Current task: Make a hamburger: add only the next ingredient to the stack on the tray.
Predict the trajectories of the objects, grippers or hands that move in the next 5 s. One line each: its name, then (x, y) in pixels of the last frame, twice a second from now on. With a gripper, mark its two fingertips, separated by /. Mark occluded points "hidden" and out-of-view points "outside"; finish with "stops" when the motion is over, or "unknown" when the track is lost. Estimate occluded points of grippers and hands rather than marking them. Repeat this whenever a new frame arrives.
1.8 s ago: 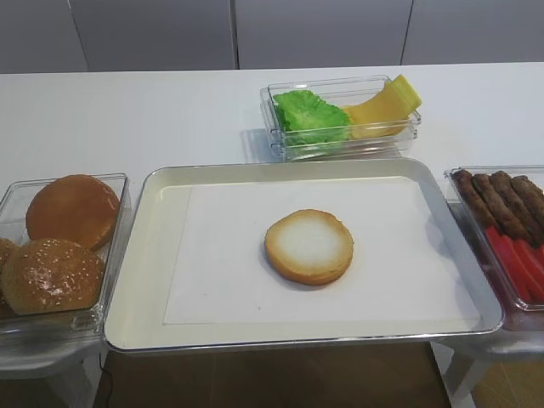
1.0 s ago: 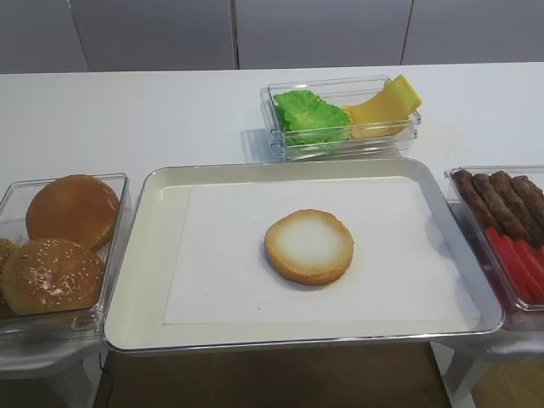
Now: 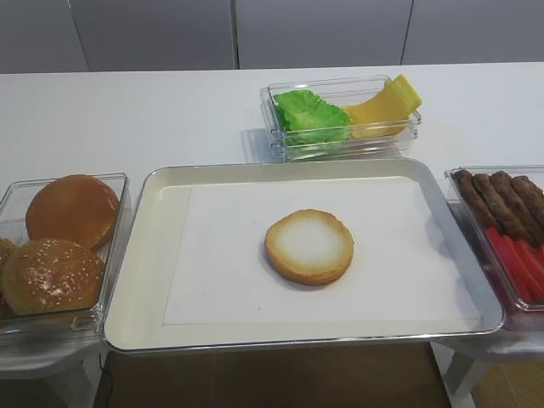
robot's right gripper: outside outside outside (409, 21)/(443, 24) (350, 45)/(377, 47) (325, 68)/(347, 67) (311, 86)/(332, 86) (309, 96)/(330, 96) (313, 97)/(325, 97) (319, 98)/(319, 98) (318, 78)/(318, 78)

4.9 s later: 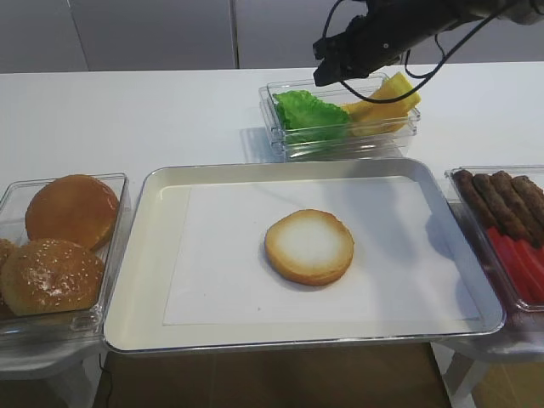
green lettuce leaf: (312, 117) (312, 117) (312, 117) (312, 117) (308, 113) (300, 102) (291, 92) (309, 82) (324, 89) (337, 112) (353, 169)
robot's right gripper: (319, 80)/(319, 80) (294, 86)/(310, 88) (266, 99)/(281, 99) (278, 104)/(289, 103) (284, 104)/(285, 104) (285, 86)/(286, 86) (291, 49)/(291, 49) (301, 32)/(302, 32) (314, 19)/(315, 19) (338, 50)/(338, 50) (351, 113)/(351, 113)

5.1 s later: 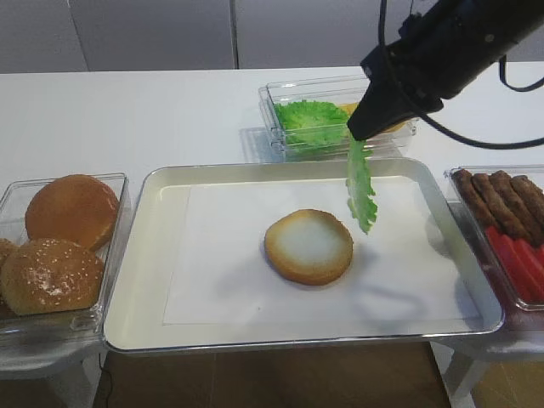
green lettuce leaf: (360, 184) (360, 210) (360, 209) (353, 208) (334, 221) (332, 222) (344, 217) (356, 215) (364, 209) (370, 205) (361, 214)
robot's right gripper: (355, 130)/(355, 130) (360, 158)/(360, 158) (355, 159)/(355, 159) (350, 161)/(350, 161) (326, 181)/(326, 181) (326, 181)/(326, 181) (339, 169)/(340, 169) (355, 163)/(355, 163) (364, 157)/(365, 157) (364, 155)/(365, 155) (354, 168)/(354, 168)

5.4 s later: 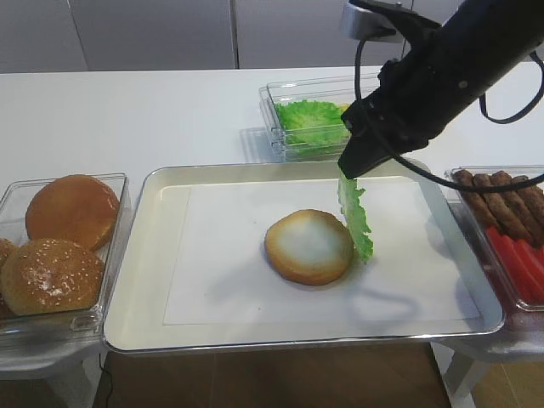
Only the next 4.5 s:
green lettuce leaf: (355, 215) (333, 246) stops
robot's right gripper: (346, 170)/(347, 169) (336, 174)/(348, 172) (338, 183)/(368, 177) (453, 143)/(488, 141) outside outside outside stops

